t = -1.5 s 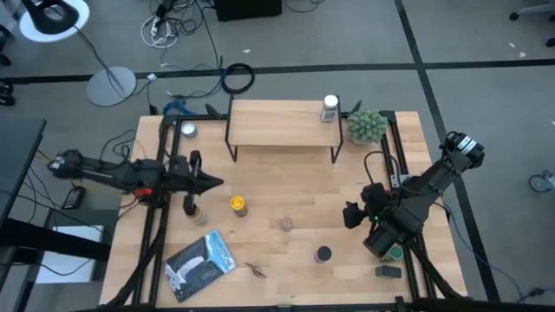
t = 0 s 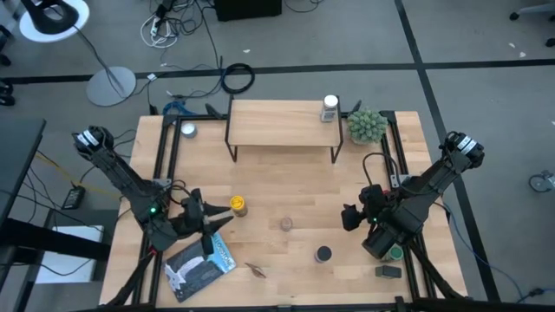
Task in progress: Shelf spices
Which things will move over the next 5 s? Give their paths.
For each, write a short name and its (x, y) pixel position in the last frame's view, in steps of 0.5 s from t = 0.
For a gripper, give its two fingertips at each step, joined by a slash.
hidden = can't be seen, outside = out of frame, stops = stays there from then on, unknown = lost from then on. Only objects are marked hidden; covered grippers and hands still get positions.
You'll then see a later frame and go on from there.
robot's right gripper: (345, 205)/(360, 199) (344, 204)/(358, 198) (340, 209)/(353, 201) (320, 218)/(330, 205) (310, 223)/(316, 207) (295, 230)/(298, 213) (289, 230)/(291, 213) (287, 231)/(290, 215) (285, 231)/(289, 215) (283, 232)/(287, 216) (283, 229)/(285, 219)

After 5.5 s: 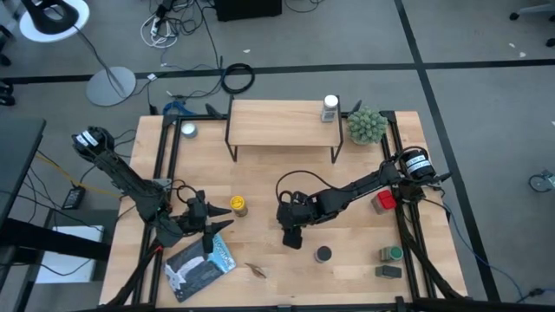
robot's right gripper: (283, 229)/(285, 219) (283, 228)/(285, 218) (279, 224)/(282, 214) (281, 206)/(285, 196) (298, 162)/(306, 154) (312, 133)/(321, 128) (321, 130)/(330, 125) stops

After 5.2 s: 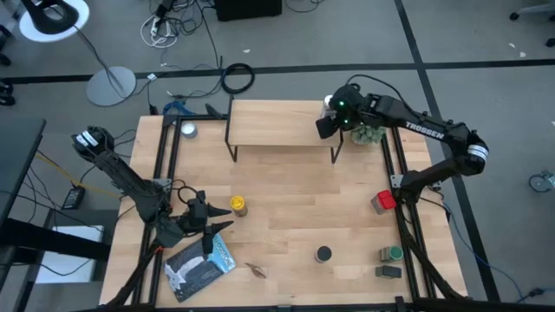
robot's right gripper: (323, 126)/(332, 122) (332, 135)/(341, 130) (329, 176)/(337, 168) (308, 209)/(316, 199) (296, 207)/(303, 196) (325, 215)/(334, 205) (344, 249)/(351, 240) (339, 268)/(346, 258) (326, 275)/(332, 265) (318, 264)/(323, 254) (315, 256)/(321, 247)

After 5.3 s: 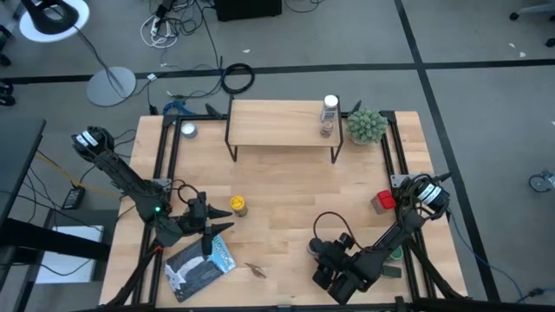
black-lidded spice jar: (315, 248) (315, 248) (313, 247) hidden hidden hidden hidden hidden (257, 110) (261, 106) (271, 102)
robot's left gripper: (232, 214)/(234, 224) (232, 214)/(234, 224) (232, 214)/(234, 223) (232, 214)/(234, 224) (232, 214)/(234, 224) (232, 214)/(234, 224) (233, 215)/(234, 224) (230, 182)/(233, 192) (217, 170)/(218, 180) (224, 169)/(225, 178) (225, 171)/(226, 180)
robot's right gripper: (317, 259)/(324, 248) (313, 259)/(324, 243) (303, 253)/(313, 238) (302, 243)/(307, 234) (296, 243)/(302, 233) (290, 210)/(295, 199) (272, 165)/(277, 155) (253, 128)/(258, 119) (252, 116)/(256, 107) (258, 115)/(263, 107) (269, 115)/(274, 108)

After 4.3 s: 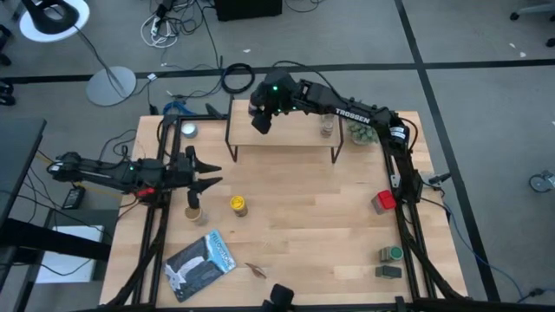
black-lidded spice jar: (256, 107) (269, 103) hidden hidden hidden hidden (281, 99) stops
robot's left gripper: (221, 168)/(222, 177) (225, 170)/(226, 179) (225, 173)/(226, 182) (224, 171)/(226, 180) (224, 171)/(226, 180) (224, 171)/(226, 180) (224, 171)/(226, 180) (225, 174)/(226, 183) (225, 180)/(225, 189) (227, 183)/(228, 192) (232, 185)/(233, 193)
robot's right gripper: (252, 113)/(256, 104) (268, 117)/(274, 109) (275, 109)/(280, 102) (274, 109)/(279, 101) (274, 109)/(281, 100) (275, 108)/(282, 99) (287, 105)/(293, 94) (302, 144)/(307, 131) (331, 192)/(340, 182) (313, 209)/(320, 201) (307, 212)/(314, 204)

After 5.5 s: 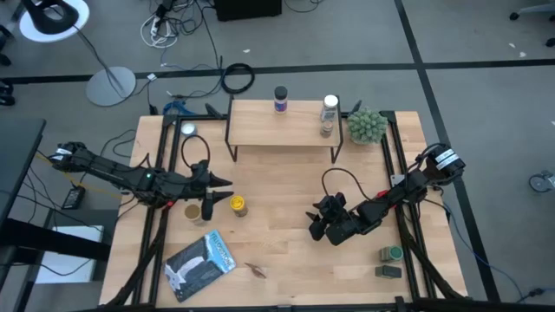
robot's left gripper: (233, 183)/(234, 192) (234, 178)/(236, 191) (237, 187)/(239, 199) (241, 195)/(244, 206) (243, 197)/(246, 209) (242, 197)/(245, 209) (244, 199)/(246, 210) (246, 193)/(249, 206) (249, 192)/(253, 209) (246, 197)/(250, 212) (246, 201)/(251, 215)

